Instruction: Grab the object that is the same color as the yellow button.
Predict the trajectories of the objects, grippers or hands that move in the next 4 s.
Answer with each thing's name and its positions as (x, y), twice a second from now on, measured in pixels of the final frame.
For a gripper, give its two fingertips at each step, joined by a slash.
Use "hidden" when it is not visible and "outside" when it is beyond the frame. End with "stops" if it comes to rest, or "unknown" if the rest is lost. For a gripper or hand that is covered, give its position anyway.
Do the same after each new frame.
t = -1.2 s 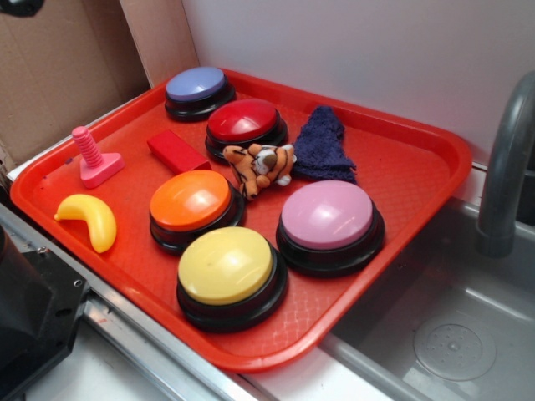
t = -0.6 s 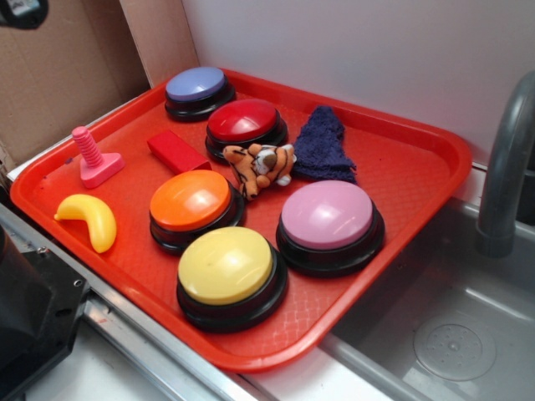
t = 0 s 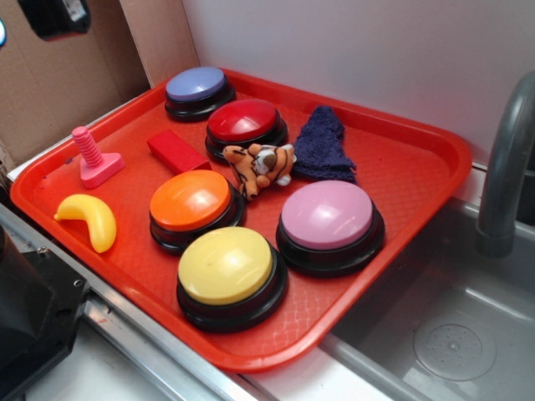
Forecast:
yellow toy banana: (91, 219) (91, 219) (91, 219) (91, 219) (93, 218) (103, 208) (108, 206) (95, 177) (77, 124)
robot's right gripper: (4, 51)/(73, 38) (16, 99)/(92, 74) (39, 149)/(104, 113) (57, 183)/(112, 145) (75, 208)/(126, 171) (92, 222)/(141, 186) (104, 220)/(139, 196) (97, 194)/(133, 175) (84, 125)/(125, 115)

